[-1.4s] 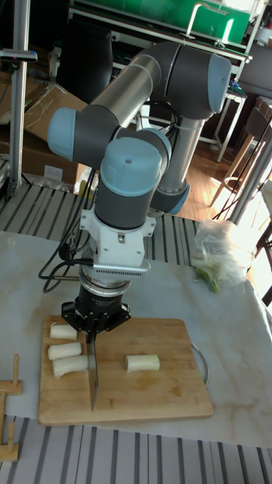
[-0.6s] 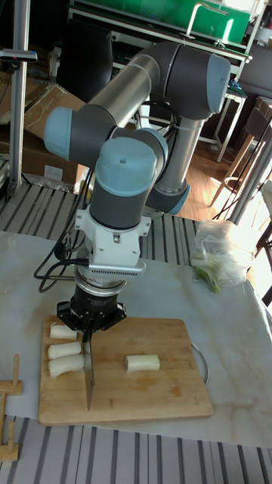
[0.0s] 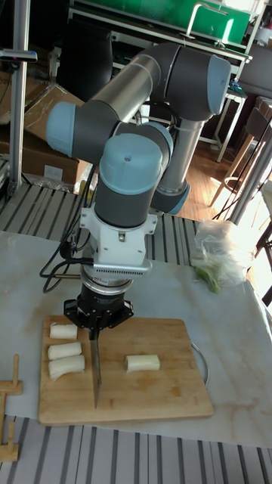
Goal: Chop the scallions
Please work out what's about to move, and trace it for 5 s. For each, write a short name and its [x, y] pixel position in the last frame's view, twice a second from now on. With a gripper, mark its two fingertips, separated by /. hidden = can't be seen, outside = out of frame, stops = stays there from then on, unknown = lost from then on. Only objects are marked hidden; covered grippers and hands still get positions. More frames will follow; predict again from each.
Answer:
steel cleaver: [95, 348] [121, 347] [148, 347] [169, 346] [165, 345] [161, 344] [156, 343] [151, 342] [144, 341] [136, 340] [126, 336]
greenish scallion piece: [142, 363] [142, 363] [142, 363] [142, 363] [142, 363] [141, 363] [140, 363] [136, 364] [131, 365] [124, 366] [117, 368]
black two-finger gripper: [91, 339]/[96, 339] [117, 339]/[123, 339] [144, 338]/[149, 338] [164, 338]/[170, 338] [160, 338]/[165, 337] [156, 337]/[161, 337] [151, 337]/[156, 336] [145, 337]/[149, 335] [138, 337]/[143, 335] [130, 337]/[135, 334] [121, 333]/[125, 331]

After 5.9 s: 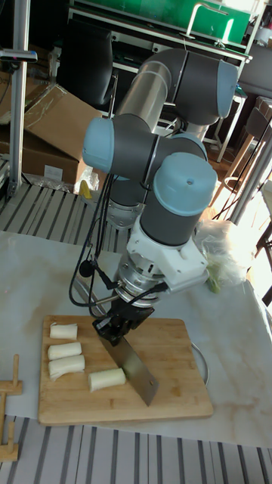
steel cleaver: [119, 349] [115, 348] [110, 347] [106, 345] [99, 343] [97, 347] [94, 350] [91, 352] [90, 350] [88, 348] [86, 345]
greenish scallion piece: [107, 379] [100, 379] [93, 378] [85, 378] [79, 379] [75, 379] [72, 380] [69, 380] [68, 380] [66, 381] [65, 381]
black two-finger gripper: [113, 345]/[118, 343] [110, 342]/[114, 341] [106, 339]/[111, 338] [102, 336]/[107, 335] [96, 334]/[100, 334] [93, 338]/[98, 337] [90, 341]/[95, 341] [88, 343]/[93, 343] [86, 341]/[91, 341] [84, 339]/[89, 339] [82, 336]/[87, 336]

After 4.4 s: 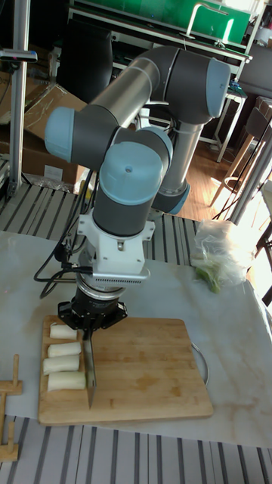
steel cleaver: [88, 348] [86, 346] [85, 345] [85, 345] [88, 343] [92, 342] [91, 335] [90, 331] [89, 329] [85, 328] [78, 331]
black two-finger gripper: [85, 339]/[89, 339] [83, 337]/[87, 337] [82, 336]/[86, 336] [81, 337]/[86, 337] [85, 335]/[90, 335] [89, 333]/[94, 333] [87, 327]/[93, 327] [86, 323]/[92, 324] [86, 320]/[91, 321] [82, 319]/[87, 320] [75, 322]/[80, 322]

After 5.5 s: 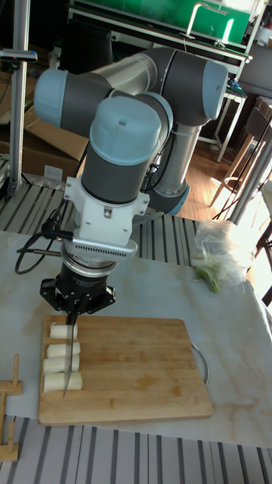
steel cleaver: [71, 333] [59, 338] [48, 343] [42, 350] [43, 350] [44, 349] [46, 349] [48, 349] [49, 348] [49, 347] [48, 346]
long white scallion piece: [61, 365] [61, 365] [61, 365] [61, 365] [61, 365] [62, 364] [64, 364] [65, 364] stops
black two-finger gripper: [68, 324]/[73, 325] [57, 329]/[62, 329] [46, 333]/[51, 334] [40, 341]/[44, 341] [40, 341]/[45, 341] [42, 341]/[47, 341] [43, 340]/[48, 340] [45, 340]/[50, 340] [47, 340]/[52, 340] [46, 339]/[51, 339] [45, 338]/[50, 338]

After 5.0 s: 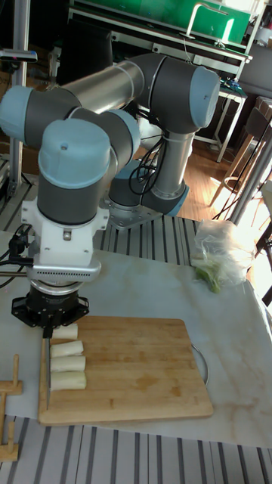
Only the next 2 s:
steel cleaver: [48, 346] [65, 342] [83, 337] [97, 333] [95, 329]
black two-finger gripper: [45, 338]/[50, 338] [62, 333]/[67, 333] [79, 328]/[85, 329] [93, 324]/[98, 324] [92, 320]/[98, 320]

